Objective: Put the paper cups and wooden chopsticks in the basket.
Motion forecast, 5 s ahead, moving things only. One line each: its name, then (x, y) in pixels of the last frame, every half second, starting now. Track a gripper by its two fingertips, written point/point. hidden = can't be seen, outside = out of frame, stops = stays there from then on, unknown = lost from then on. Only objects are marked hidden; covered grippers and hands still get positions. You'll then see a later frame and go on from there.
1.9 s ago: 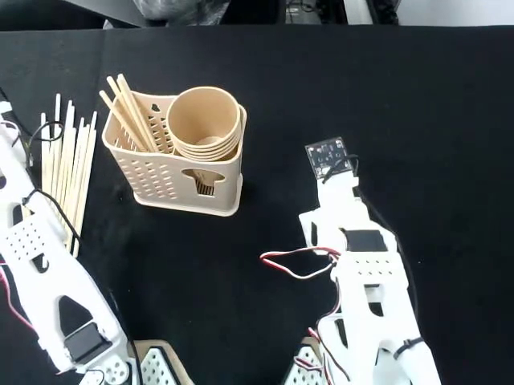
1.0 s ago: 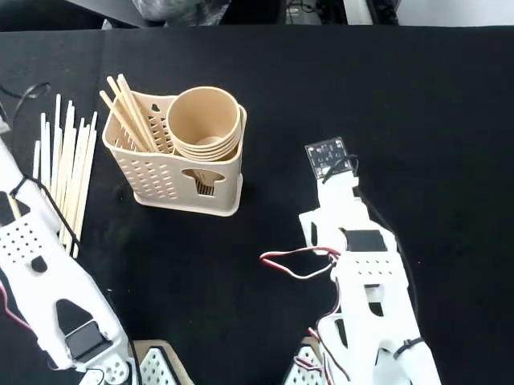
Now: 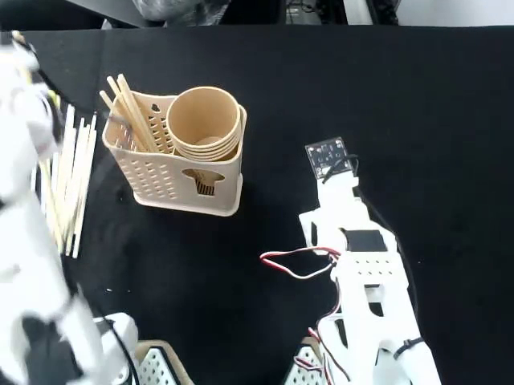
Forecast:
wooden chopstick: (39, 144) (28, 108) (92, 63) (130, 90) (168, 128) stops
wooden chopstick: (55, 160) (55, 160) hidden hidden hidden (55, 160) (53, 160) hidden hidden (0, 164) (2, 164)
wooden chopstick: (48, 184) (48, 184) hidden hidden hidden (48, 184) (48, 184) hidden hidden (2, 176) (5, 166)
wooden chopstick: (32, 201) hidden hidden hidden hidden (32, 201) hidden (34, 201) (21, 195) (8, 188) (16, 183)
left gripper: (19, 74)/(27, 72) (0, 53)/(2, 50) (65, 26)/(75, 22) (93, 49)/(111, 42) (65, 88)/(99, 79) (6, 123)/(39, 115) (16, 148)/(47, 141) (34, 143)/(43, 140) (17, 140)/(21, 138) (0, 138)/(0, 135) (0, 132)/(0, 130)

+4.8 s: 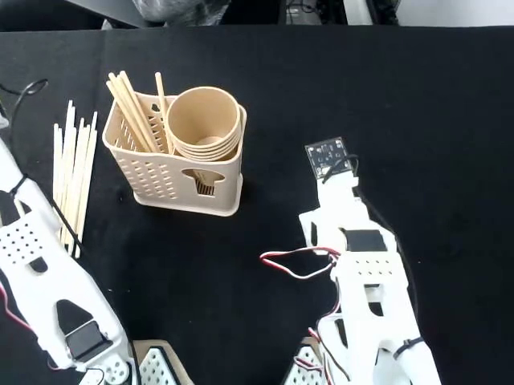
wooden chopstick: (2, 164) hidden hidden (23, 153) (39, 157) (41, 132) (65, 79) (85, 60) (112, 65) (138, 104) (148, 128)
wooden chopstick: hidden hidden hidden (10, 145) (27, 148) (21, 116) (63, 83) (92, 76) (123, 97) (142, 120) (145, 128)
wooden chopstick: (4, 172) (7, 157) (8, 151) (8, 151) hidden hidden hidden (8, 151) stops
wooden chopstick: (13, 184) (20, 180) stops
left gripper: (0, 132)/(0, 130) outside outside (0, 105)/(1, 101) (0, 90)/(8, 84) (5, 102)/(6, 97) (31, 51)/(39, 44) (63, 41)/(73, 34) (105, 65)/(114, 60) (110, 82)/(131, 76) (40, 103)/(56, 95)

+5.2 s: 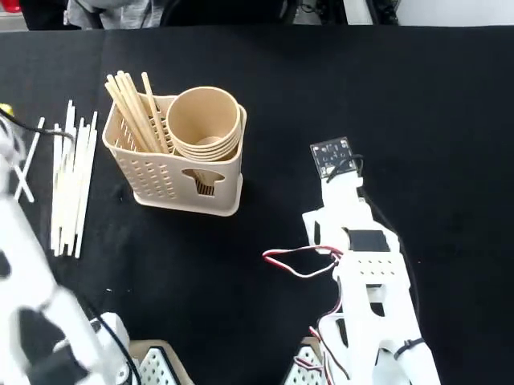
wooden chopstick: (8, 151) (8, 151) hidden (19, 183) (21, 196) (23, 199) (25, 190) hidden hidden hidden hidden
wooden chopstick: (22, 178) (22, 178) (22, 178) (18, 181) (22, 189) (26, 193) (29, 189) hidden hidden hidden hidden
left gripper: (0, 114)/(6, 106) (0, 172)/(4, 164) (3, 164)/(31, 156) (14, 179)/(26, 175) (17, 196)/(25, 194) (20, 183)/(32, 180) (23, 153)/(44, 148) outside outside outside outside

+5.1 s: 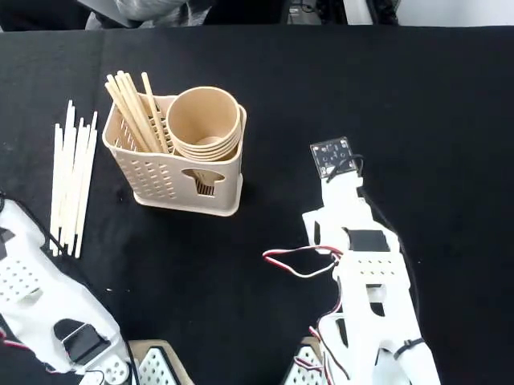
wooden chopstick: hidden hidden (18, 160) (35, 99) (77, 59) (112, 90) (133, 137) (131, 144) stops
wooden chopstick: hidden hidden (14, 151) (29, 87) (75, 50) (109, 81) (131, 136) (128, 144) stops
left gripper: outside outside (0, 104)/(0, 101) (6, 71)/(9, 67) (33, 6)/(42, 5) (87, 40)/(99, 34) (72, 75)/(100, 68) (9, 112)/(40, 104) (14, 139)/(45, 132) (37, 134)/(64, 126) (51, 133)/(64, 130)

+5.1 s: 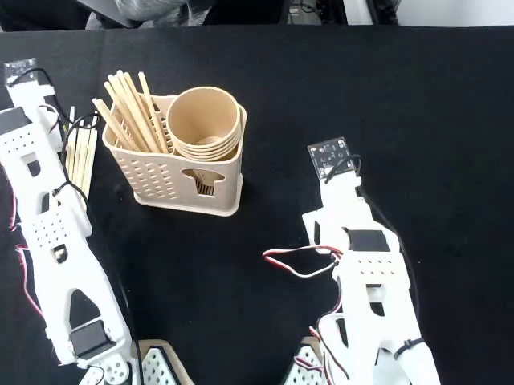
wooden chopstick: (58, 189) (50, 189) (27, 179) (14, 172) hidden (17, 152) (47, 126) (93, 91) (128, 103) (141, 130) (137, 133)
wooden chopstick: (60, 192) (53, 192) (31, 180) (18, 172) hidden (19, 144) (47, 115) (94, 81) (132, 97) (149, 126) (151, 128)
wooden chopstick: (62, 166) (56, 166) (49, 164) (49, 165) (55, 168) (55, 167) (55, 167) hidden hidden (55, 167) (55, 167)
left gripper: (55, 133)/(64, 131) (43, 133)/(52, 131) (16, 119)/(24, 116) (0, 111)/(7, 107) outside (1, 94)/(6, 89) (11, 83)/(30, 75) (59, 48)/(77, 41) (103, 43)/(122, 37) (74, 71)/(102, 64) (1, 104)/(24, 96)

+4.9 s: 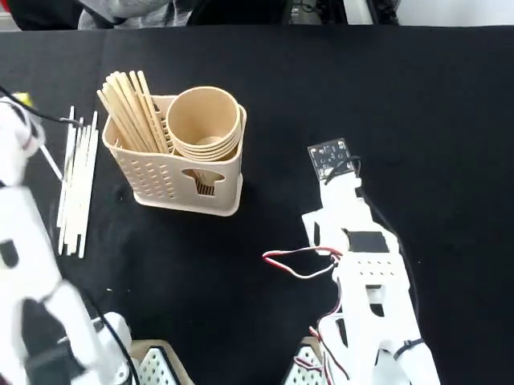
wooden chopstick: (55, 167) (55, 167) (55, 167) (54, 167) (50, 167) (32, 156) (10, 148) (21, 154) (35, 148) (59, 106) (90, 63)
left gripper: (0, 101)/(23, 94) (7, 114)/(29, 106) (15, 127)/(34, 117) (23, 136)/(37, 128) (22, 133)/(29, 128) (8, 118)/(12, 113) outside outside (1, 78)/(9, 74) (26, 66)/(34, 61) (65, 35)/(73, 30)

